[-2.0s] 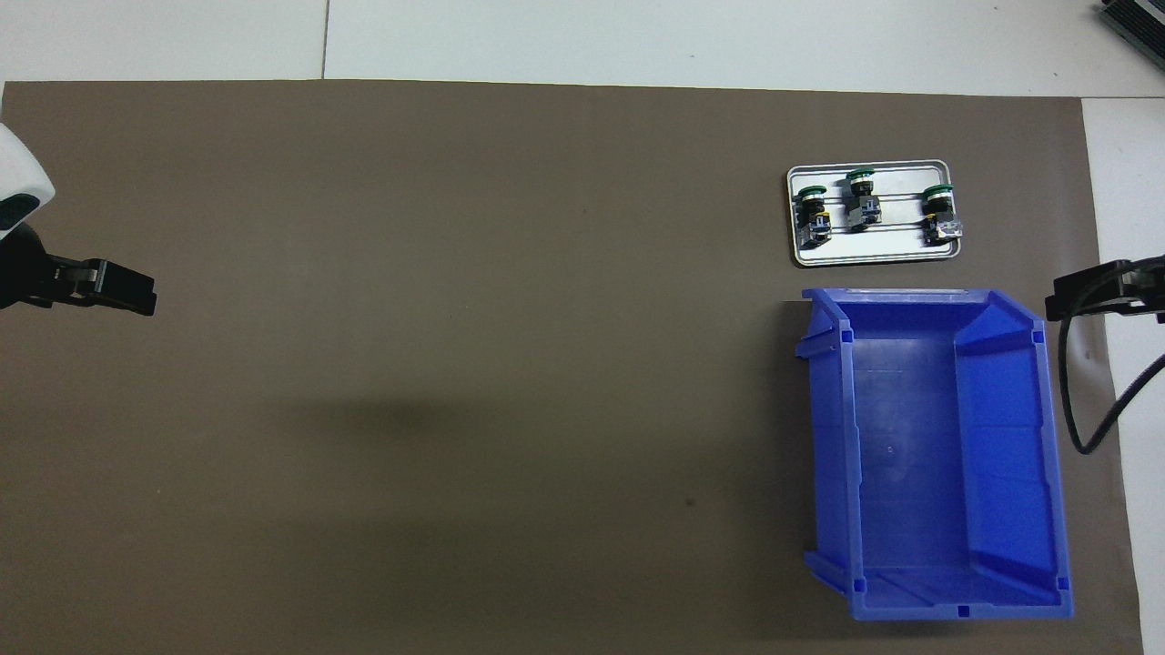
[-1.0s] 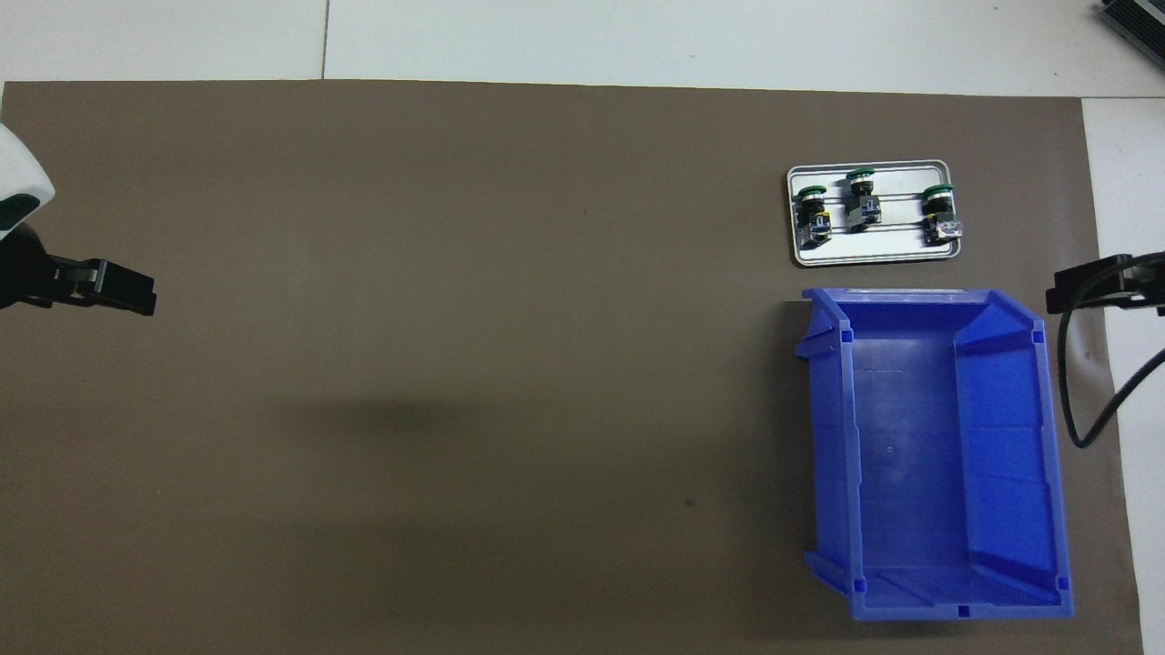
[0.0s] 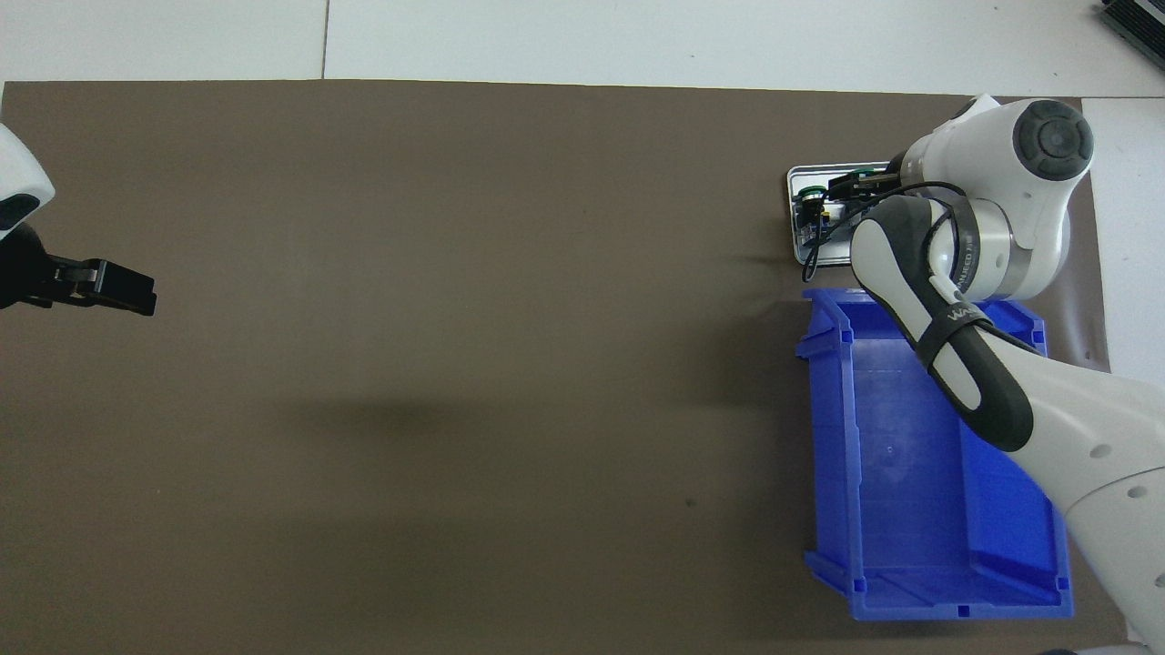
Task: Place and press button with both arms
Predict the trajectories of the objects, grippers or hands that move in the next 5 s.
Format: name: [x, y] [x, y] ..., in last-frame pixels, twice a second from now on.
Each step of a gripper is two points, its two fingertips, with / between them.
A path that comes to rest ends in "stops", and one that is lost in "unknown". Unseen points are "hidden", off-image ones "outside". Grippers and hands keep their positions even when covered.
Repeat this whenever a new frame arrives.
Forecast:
green-capped push button: [863, 198] [863, 198] [863, 198] [869, 189] [845, 187] [789, 201] [706, 230] [596, 275] [486, 321] [457, 341] [442, 352]
robot's left gripper: [142, 302]/[45, 296] [142, 302]/[45, 296] [142, 302]/[45, 296] [142, 302]/[45, 296] [142, 302]/[45, 296] [142, 303]/[45, 296] [142, 303]/[45, 296] [142, 303]/[45, 296] [154, 303]/[57, 295] [157, 300]/[60, 291] [189, 312]/[104, 281]
robot's right gripper: [902, 192]/[839, 194] [902, 198]/[847, 202] [891, 203]/[848, 207] [876, 205]/[855, 206] [892, 175]/[870, 170] [860, 209]/[844, 188] [682, 253]/[677, 228] [535, 326]/[534, 302] [453, 337]/[454, 314] [437, 358]/[437, 335] [433, 371]/[433, 339]

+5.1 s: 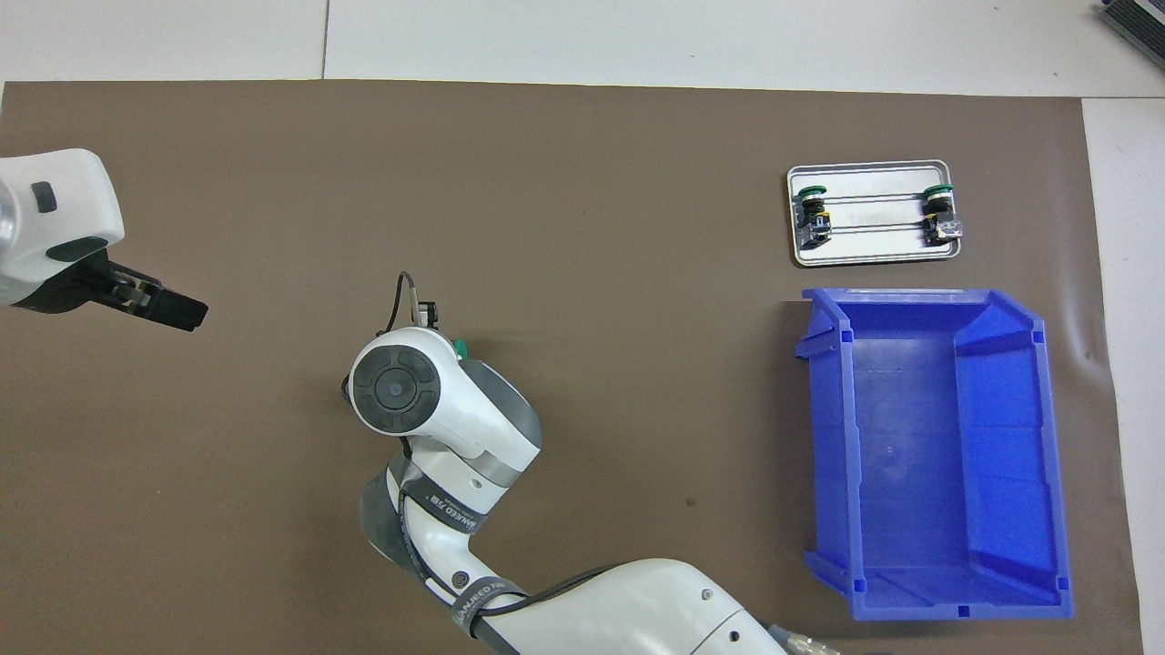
robot's left gripper: [206, 308]/[127, 274] [311, 336]/[256, 280] [381, 371]/[352, 307] [411, 372]/[392, 310] [453, 382]/[438, 322] [466, 391]/[451, 332] [468, 392]/[456, 341] [464, 368]/[462, 360] [461, 348]/[460, 343] stops
robot's right gripper: [433, 378]/[432, 331] [444, 382]/[433, 319] [567, 337]/[535, 274] [770, 262]/[716, 212] [998, 247]/[925, 210] [1161, 290]/[1063, 260] [1161, 303]/[1058, 287] [1120, 317]/[1018, 304] [1105, 318]/[1003, 305] [1110, 318]/[1009, 305] [1119, 319]/[1017, 305]

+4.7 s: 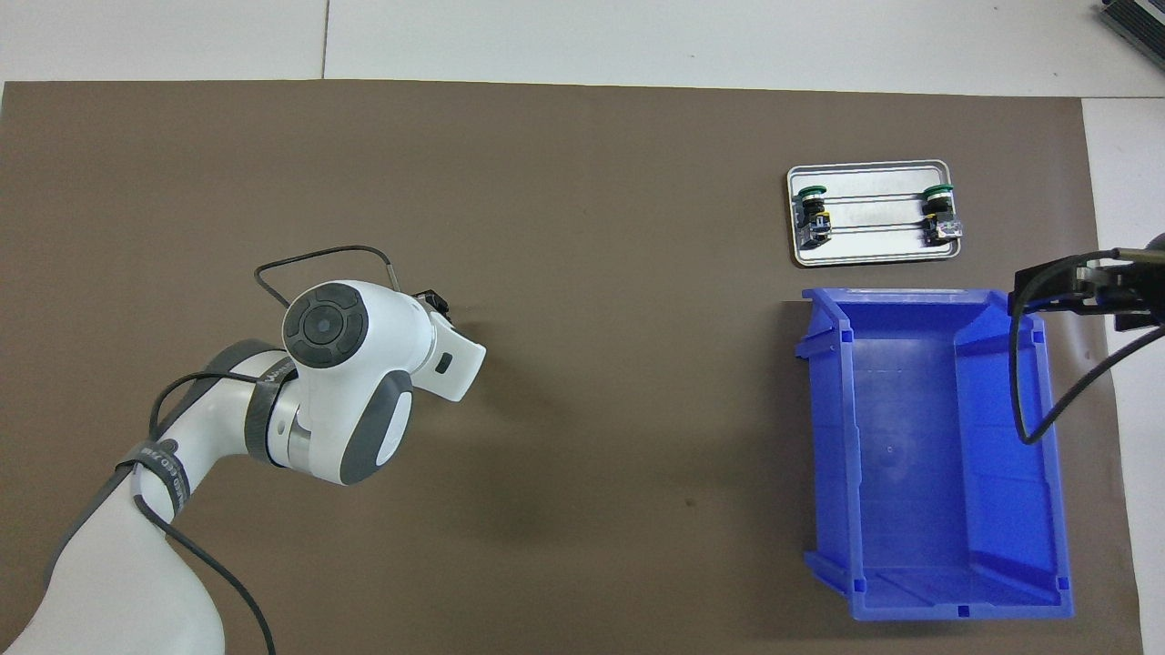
robot's left gripper: [457, 345]/[455, 341] [456, 345]/[455, 340] [452, 343]/[451, 338] [445, 341]/[443, 336] [444, 340]/[442, 335] [429, 315]/[427, 310] [316, 296]/[313, 291] [269, 299]/[265, 296] [302, 303]/[271, 286] [380, 315]/[322, 290] [373, 333]/[370, 332]

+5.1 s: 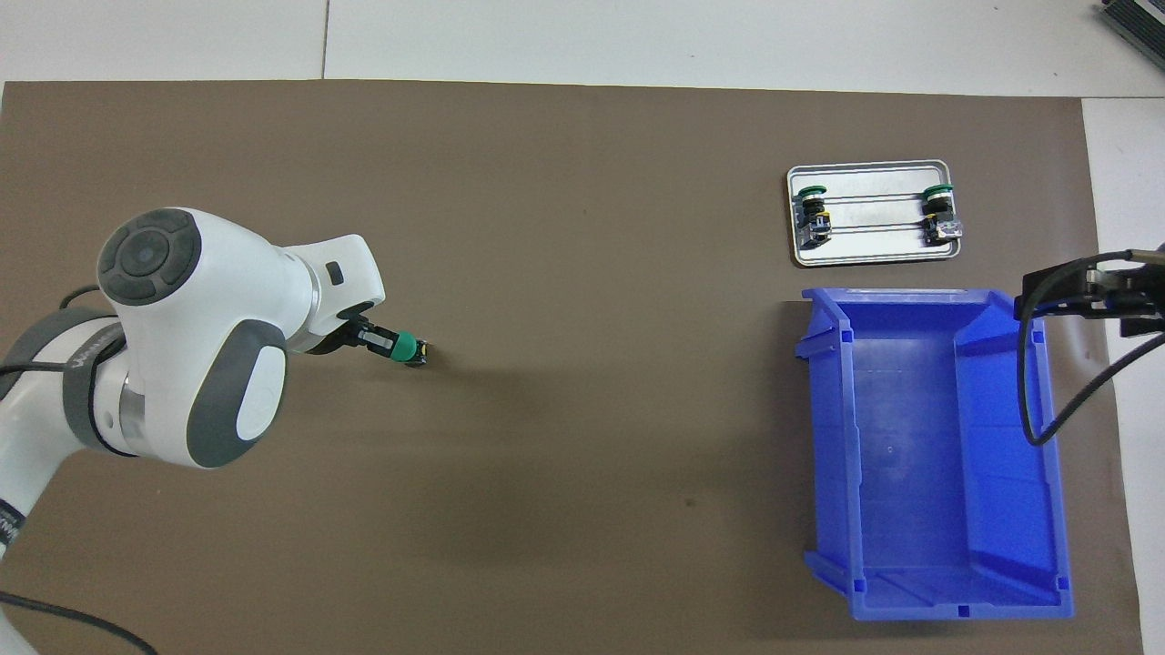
robot's left gripper: [374, 334]/[373, 334] [393, 348]/[392, 348] [401, 365]/[400, 365] [403, 369]/[402, 369] [408, 375]/[407, 374] [403, 366]/[402, 366] [408, 342]/[407, 342] stops

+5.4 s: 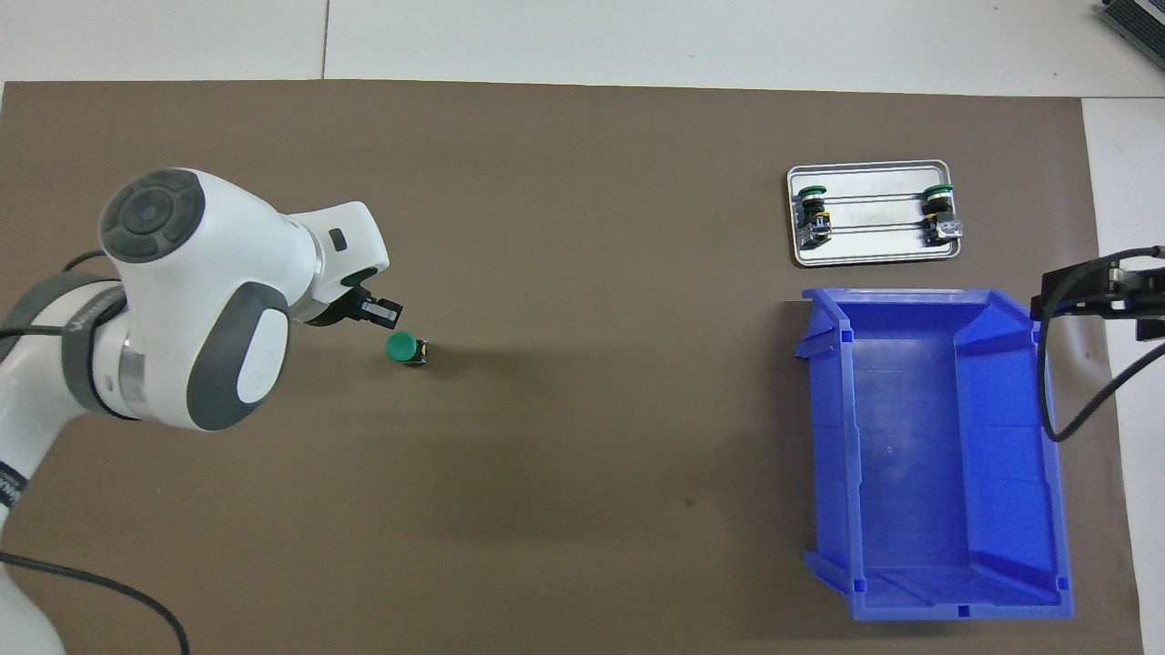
green-capped push button: [406, 349] [406, 349] [406, 349] [406, 349] hidden hidden hidden hidden hidden [928, 286] [921, 340]
robot's left gripper: [378, 311]/[378, 311] [235, 302]/[234, 302] [175, 302]/[175, 302] [167, 278]/[130, 270] [187, 268]/[96, 249] [186, 266]/[93, 249] [185, 264]/[92, 250] [186, 266]/[93, 252] [186, 266]/[92, 255] [173, 269]/[76, 258] [188, 276]/[95, 266]
robot's right gripper: [1139, 328]/[1038, 310] [1061, 301]/[962, 297] [710, 292]/[626, 290] [497, 322]/[421, 313] [448, 340]/[377, 336] [437, 345]/[371, 344] [424, 349]/[390, 350] [459, 301]/[428, 297] [701, 214]/[666, 206] [938, 276]/[903, 275] [956, 362]/[925, 362]

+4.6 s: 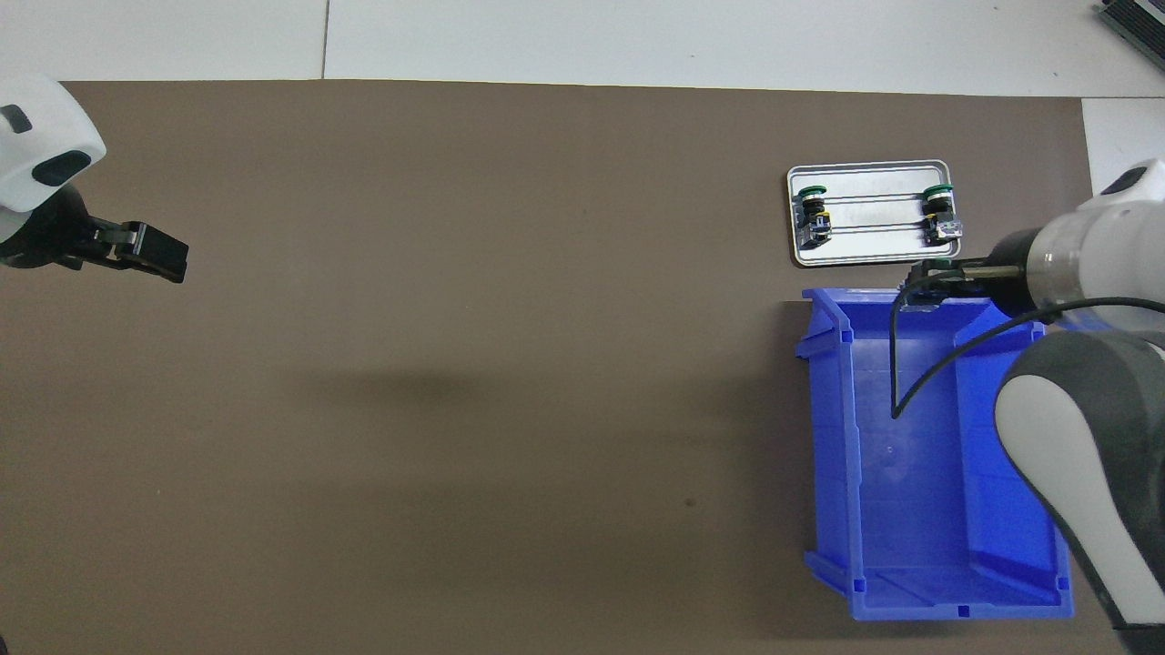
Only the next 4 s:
green-capped push button: [928, 286] [920, 348] [910, 380] [900, 387] stops
robot's left gripper: [174, 270]/[76, 259] [189, 279]/[96, 268] [191, 282]/[98, 272] [185, 281]/[90, 271] [141, 275]/[41, 268] [139, 267]/[36, 259] [151, 271]/[51, 263] [166, 272]/[69, 266] [146, 274]/[48, 270]
robot's right gripper: [951, 289]/[916, 288] [951, 367]/[921, 367] [921, 381]/[894, 381] [916, 388]/[889, 388] [947, 368]/[885, 365] [985, 337]/[913, 331] [1038, 305]/[951, 298] [1156, 297]/[1048, 286] [1135, 310]/[1031, 304]

